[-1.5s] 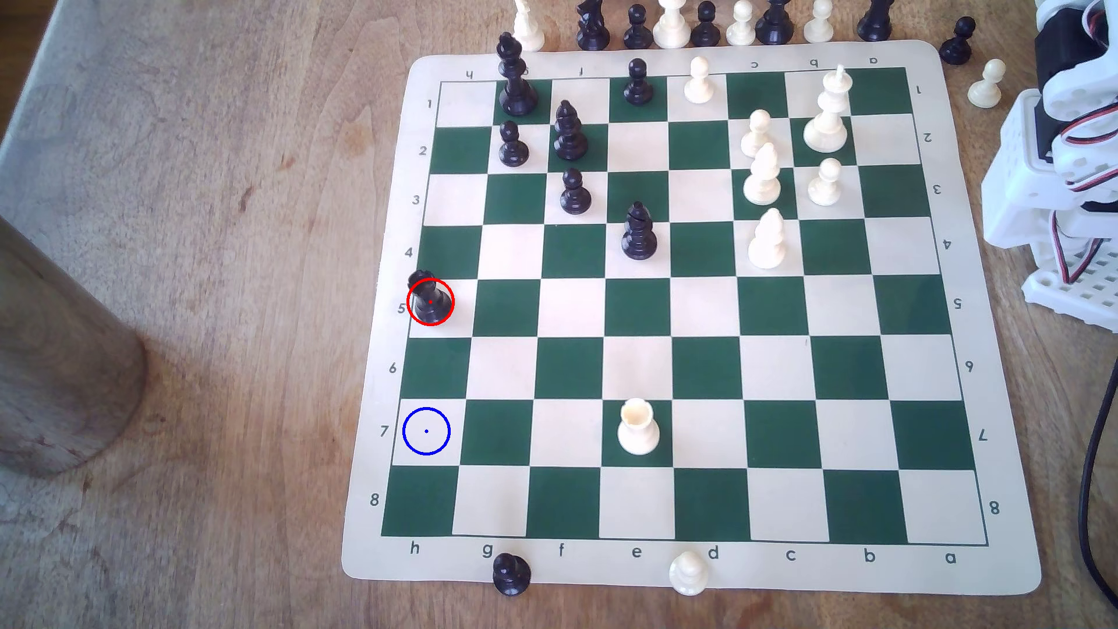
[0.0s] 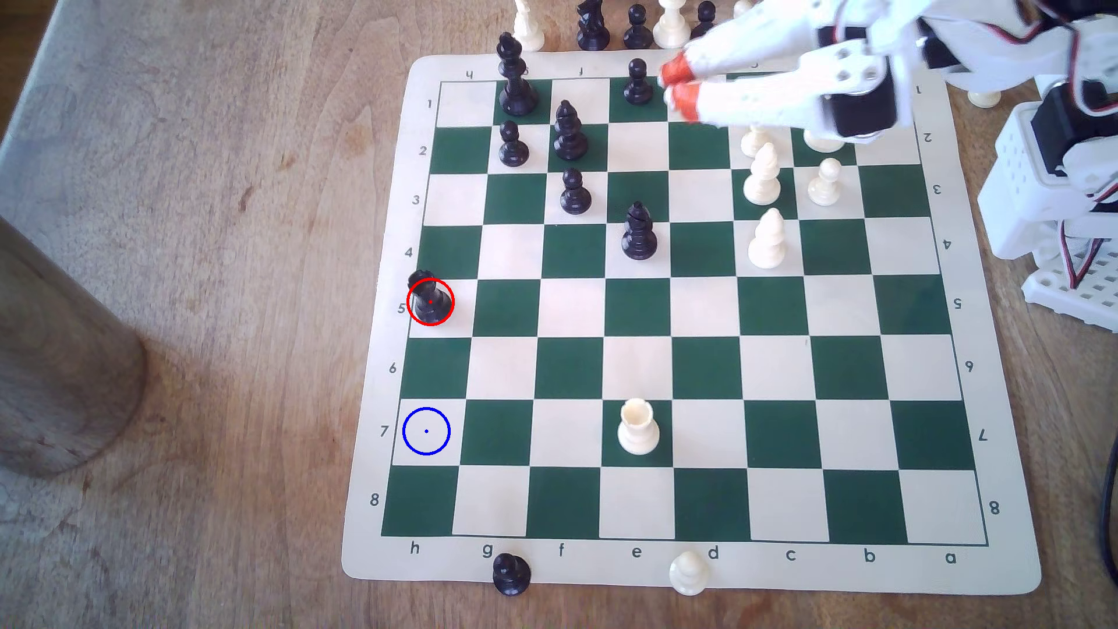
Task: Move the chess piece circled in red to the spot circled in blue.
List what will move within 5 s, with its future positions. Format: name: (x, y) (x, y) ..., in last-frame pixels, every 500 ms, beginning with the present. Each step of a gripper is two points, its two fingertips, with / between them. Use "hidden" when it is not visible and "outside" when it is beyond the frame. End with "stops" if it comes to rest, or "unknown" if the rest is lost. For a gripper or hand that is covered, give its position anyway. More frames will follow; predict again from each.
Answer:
black chess piece: (430, 299) (430, 299) (430, 299) (430, 299) (430, 299) (429, 298) (428, 294) (422, 304) (418, 322) (418, 369) (419, 415)
gripper: (659, 76)/(660, 81) (532, 110)/(533, 153) (465, 220)/(466, 264) (443, 240)/(441, 285) (416, 257)/(414, 297) (410, 277)/(409, 315) (410, 273)/(409, 289) (416, 274)/(415, 288) (405, 312)/(406, 327) (389, 386)/(392, 401) (405, 408)/(407, 423)

